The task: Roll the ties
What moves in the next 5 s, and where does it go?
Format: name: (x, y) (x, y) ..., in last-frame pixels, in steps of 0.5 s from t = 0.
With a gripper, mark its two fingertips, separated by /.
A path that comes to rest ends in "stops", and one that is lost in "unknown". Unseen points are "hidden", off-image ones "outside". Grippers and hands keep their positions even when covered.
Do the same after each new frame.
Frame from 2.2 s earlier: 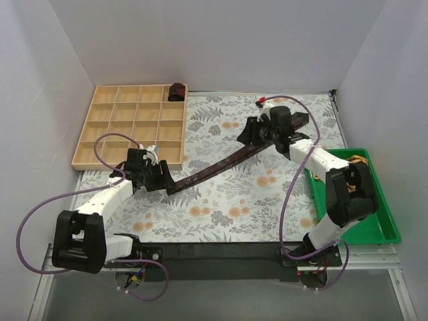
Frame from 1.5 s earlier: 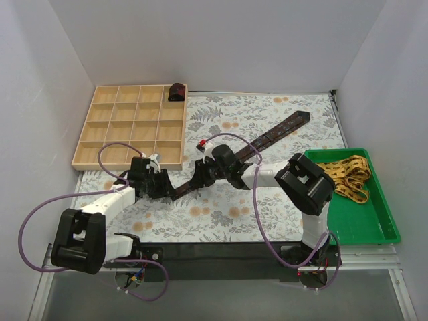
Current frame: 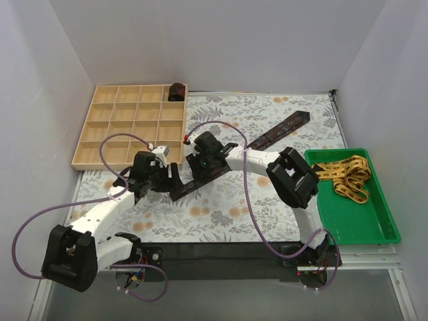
robot's left gripper: (169, 185)/(183, 185) (194, 176)/(207, 186) (197, 180)/(202, 186) (192, 174)/(204, 183) (168, 183)/(178, 184) (171, 190)/(178, 190) (171, 197)/(177, 196) (169, 199)/(179, 196) (169, 202)/(178, 198) (168, 200)/(178, 195) (169, 198)/(177, 193)
robot's right gripper: (194, 177)/(200, 173) (247, 158)/(263, 154) (257, 163)/(273, 162) (239, 165)/(251, 163) (196, 177)/(200, 175) (195, 182)/(197, 181) stops

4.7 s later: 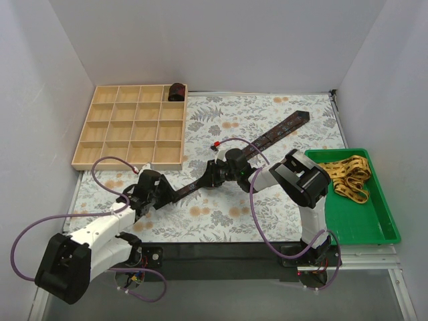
robot's left gripper: (168, 200)/(177, 194) (170, 197)/(175, 194) (166, 197)/(169, 195) (162, 197)/(164, 196) (160, 195)/(162, 194) (163, 182)/(166, 182) (179, 179)/(182, 179) (182, 177)/(185, 176) (185, 177)/(189, 177) (189, 176)/(196, 174) (190, 180)/(197, 178)
robot's right gripper: (197, 183)/(199, 182) (197, 183)/(199, 182) (197, 184)/(199, 183) (191, 175)/(193, 174) (183, 187)/(185, 186) (182, 187)/(184, 186) (182, 187)/(184, 185) (188, 184)/(191, 183) (201, 178)/(204, 177) stops

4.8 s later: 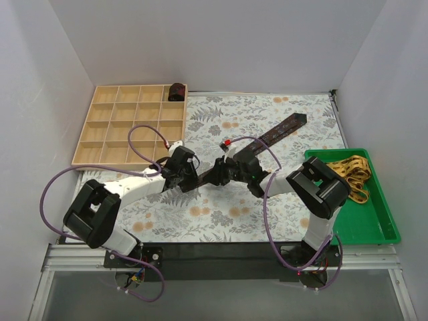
dark brown patterned tie: (247, 153) (247, 153) (247, 153) (247, 153) (247, 153) (247, 153) (248, 153) (246, 153) (237, 156) (226, 161) (227, 161)
robot's left gripper: (190, 179)/(197, 177) (190, 181)/(197, 178) (192, 180)/(198, 176) (192, 179)/(199, 176) (176, 181)/(188, 174) (180, 190)/(190, 185) (185, 188)/(191, 186) (186, 188)/(189, 186) (174, 183)/(178, 183) (150, 185)/(154, 186) (154, 179)/(158, 181)

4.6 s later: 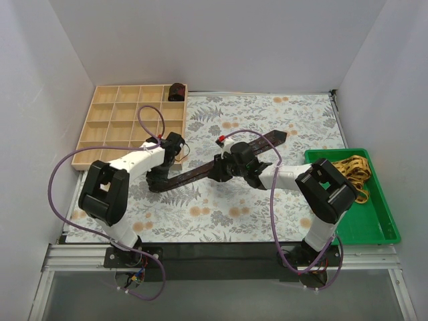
robot's left gripper: (148, 184)/(152, 185) (157, 181)/(161, 183) (160, 178)/(163, 180) (148, 178)/(151, 181) (157, 179)/(160, 182) (167, 177)/(170, 179) (170, 174)/(174, 177) (171, 170)/(176, 173) (174, 164)/(184, 168) (166, 152)/(181, 153) (148, 179)/(162, 175)
robot's right gripper: (208, 176)/(211, 174) (212, 179)/(215, 177) (209, 178)/(212, 177) (214, 178)/(217, 177) (219, 175)/(222, 174) (221, 176)/(223, 175) (220, 177)/(223, 176) (219, 177)/(222, 176) (218, 178)/(221, 177) (211, 175)/(214, 173) (188, 171)/(194, 168)

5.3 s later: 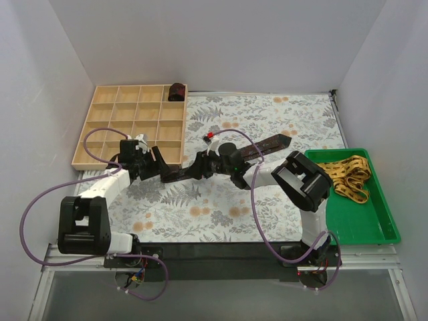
dark brown patterned tie: (229, 159) (230, 158) (235, 157) (243, 155) stops
robot's left gripper: (157, 173)/(169, 169) (160, 179)/(170, 174) (170, 178)/(178, 173) (187, 181)/(196, 174) (176, 167)/(196, 168) (189, 166)/(202, 180) (193, 175)/(199, 183) (193, 167)/(204, 179) (194, 160)/(203, 162) (194, 164)/(200, 164) (198, 172)/(202, 172)
robot's right gripper: (185, 172)/(191, 169) (184, 173)/(191, 169) (188, 176)/(194, 173) (205, 169)/(212, 167) (216, 169)/(223, 164) (223, 180)/(235, 171) (227, 181)/(239, 171) (227, 180)/(239, 171) (227, 180)/(239, 171) (227, 182)/(239, 172) (227, 184)/(239, 175)

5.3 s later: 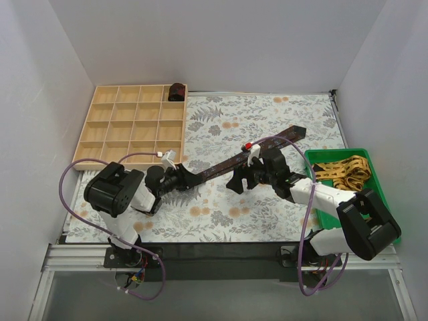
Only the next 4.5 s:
dark brown patterned tie: (246, 154) (246, 154) (246, 154) (246, 154) (245, 155) (245, 155) (245, 155) (222, 161) (217, 163) (217, 163)
robot's left gripper: (198, 177)/(202, 177) (194, 166)/(201, 165) (183, 174)/(194, 172) (183, 180)/(194, 178) (182, 179)/(194, 176) (186, 176)/(194, 173) (187, 175)/(191, 174) (158, 180)/(163, 179) (151, 178)/(156, 178) (161, 174)/(165, 176)
robot's right gripper: (227, 185)/(239, 176) (221, 176)/(231, 169) (203, 169)/(210, 164) (200, 172)/(202, 171) (199, 171)/(200, 170) (199, 171)/(200, 170) (198, 171)/(201, 170) (211, 168)/(217, 165) (220, 174)/(226, 170) (227, 176)/(233, 173)

